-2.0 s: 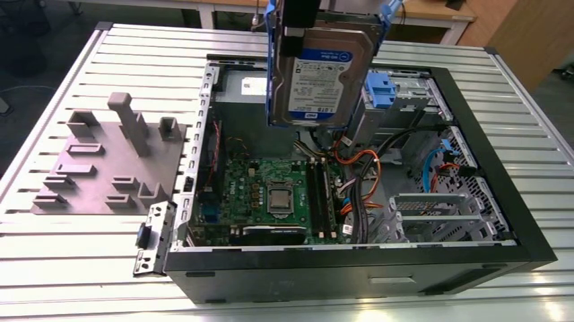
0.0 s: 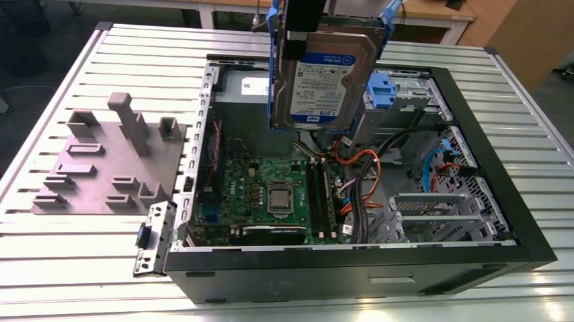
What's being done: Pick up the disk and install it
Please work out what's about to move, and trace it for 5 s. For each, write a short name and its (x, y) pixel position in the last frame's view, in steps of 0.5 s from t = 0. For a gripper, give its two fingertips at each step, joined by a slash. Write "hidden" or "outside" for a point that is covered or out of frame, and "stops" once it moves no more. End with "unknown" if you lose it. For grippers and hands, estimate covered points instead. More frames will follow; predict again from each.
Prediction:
hard drive in blue caddy: (326, 72) (326, 72) (326, 72) (328, 73) (333, 76) (338, 79) (342, 84) (345, 90) (348, 97) (352, 100) (357, 101)
gripper: (293, 42)/(294, 57) (293, 43)/(294, 58) (293, 43)/(294, 58) (293, 45)/(294, 61) (295, 49)/(296, 65) (307, 50)/(308, 66) (310, 52)/(312, 68) (311, 58)/(313, 75) (313, 67)/(315, 84) (318, 69)/(321, 87) (323, 70)/(326, 88)

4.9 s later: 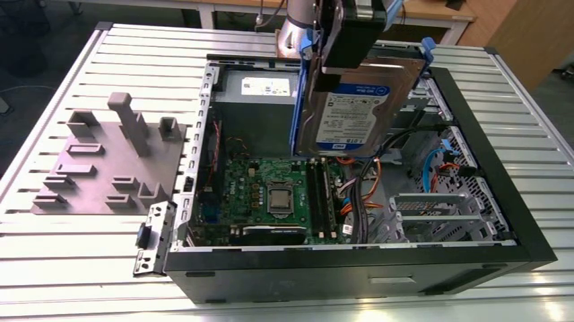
hard drive in blue caddy: (357, 101) (358, 101) (359, 101) (359, 102) (364, 107) (369, 112) (379, 116) (391, 119) (397, 126) (409, 131) (421, 136)
gripper: (323, 70)/(326, 88) (324, 70)/(327, 88) (324, 70)/(327, 88) (324, 71)/(327, 88) (326, 77)/(329, 96) (332, 81)/(336, 101) (350, 83)/(355, 102) (357, 86)/(362, 106) (363, 94)/(368, 114) (375, 100)/(381, 121) (390, 106)/(397, 127)

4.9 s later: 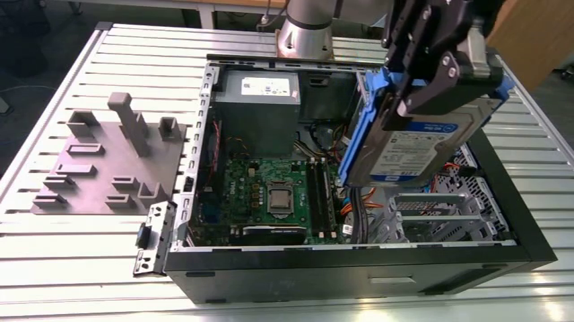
hard drive in blue caddy: (419, 135) (429, 141) (438, 148) (444, 151) (447, 151) (450, 152) (454, 153) (458, 154) (462, 154) (466, 155) (471, 156)
gripper: (387, 105)/(394, 125) (397, 116)/(404, 137) (408, 122)/(416, 144) (419, 124)/(428, 146) (420, 125)/(429, 146) (420, 125)/(429, 146) (421, 125)/(429, 146) (423, 126)/(431, 148) (430, 128)/(439, 149) (439, 128)/(448, 150) (448, 129)/(458, 151)

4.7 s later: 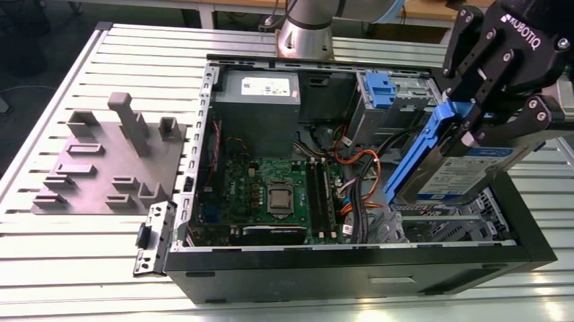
hard drive in blue caddy: (468, 156) (472, 157) (476, 158) (480, 159) (478, 162) (476, 165) (474, 167) (472, 169) (471, 170) (464, 177) (448, 194)
gripper: (442, 129)/(452, 150) (451, 129)/(461, 151) (457, 131)/(467, 152) (456, 134)/(467, 155) (455, 137)/(466, 158) (454, 139)/(464, 161) (453, 142)/(463, 163) stops

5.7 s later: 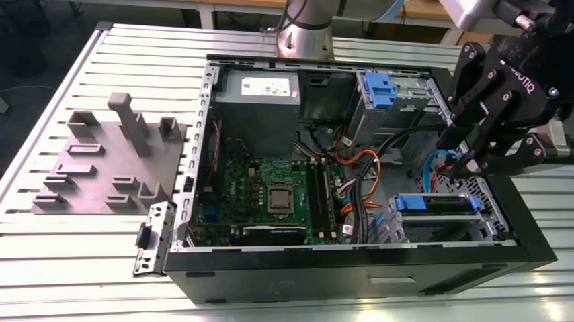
gripper: (446, 148)/(458, 174) (442, 153)/(453, 179) (441, 165)/(445, 177) (439, 175)/(439, 176) (435, 180)/(435, 180) (431, 184)/(432, 184) (429, 185)/(429, 186) stops

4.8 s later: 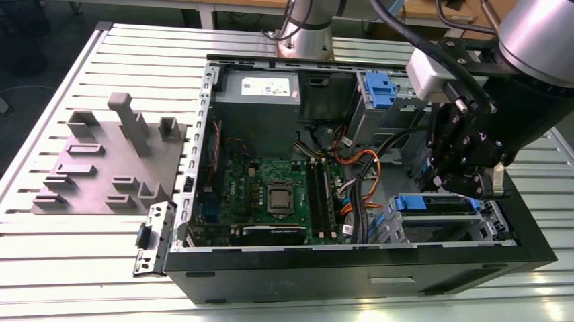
gripper: (428, 186)/(428, 186) (426, 189)/(426, 190) (425, 190)/(425, 191) (425, 191)/(425, 191) (425, 191)/(425, 191) (430, 191)/(431, 191) (437, 191)/(438, 191) (440, 188)/(440, 189) (441, 188)/(442, 188) (447, 186)/(447, 187) (453, 185)/(454, 186)

